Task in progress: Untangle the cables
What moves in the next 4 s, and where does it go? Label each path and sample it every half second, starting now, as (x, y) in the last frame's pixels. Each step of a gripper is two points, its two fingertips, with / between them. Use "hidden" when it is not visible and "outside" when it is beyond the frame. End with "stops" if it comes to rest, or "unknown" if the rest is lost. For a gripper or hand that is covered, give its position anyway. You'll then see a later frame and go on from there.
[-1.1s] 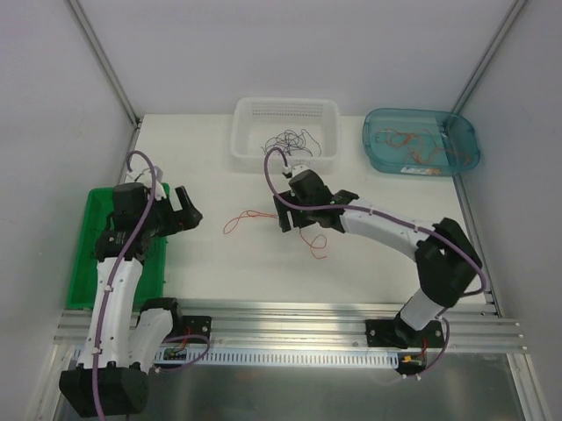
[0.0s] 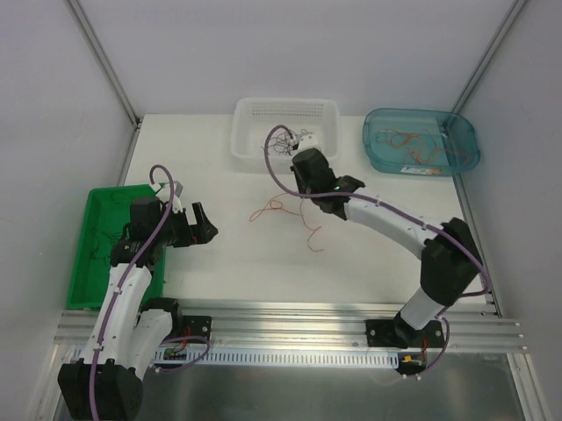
thin orange cable: (286, 220) (330, 178) (374, 140) (403, 122) (402, 139) stops
robot's left gripper: (190, 232)/(217, 229) (190, 232)/(217, 229) (192, 234)/(218, 231) (194, 237)/(220, 233) (194, 236)/(220, 232) (191, 230)/(218, 227) (158, 216)/(192, 214) (126, 239)/(164, 233) (116, 259)/(153, 256)
robot's right gripper: (306, 181)/(306, 181) (394, 63)/(394, 63) (449, 35)/(449, 35) (428, 94)/(428, 94) (426, 122)/(437, 126) (439, 125)/(466, 140) (458, 167)/(495, 186) (459, 240)/(500, 254) (455, 260)/(498, 271)

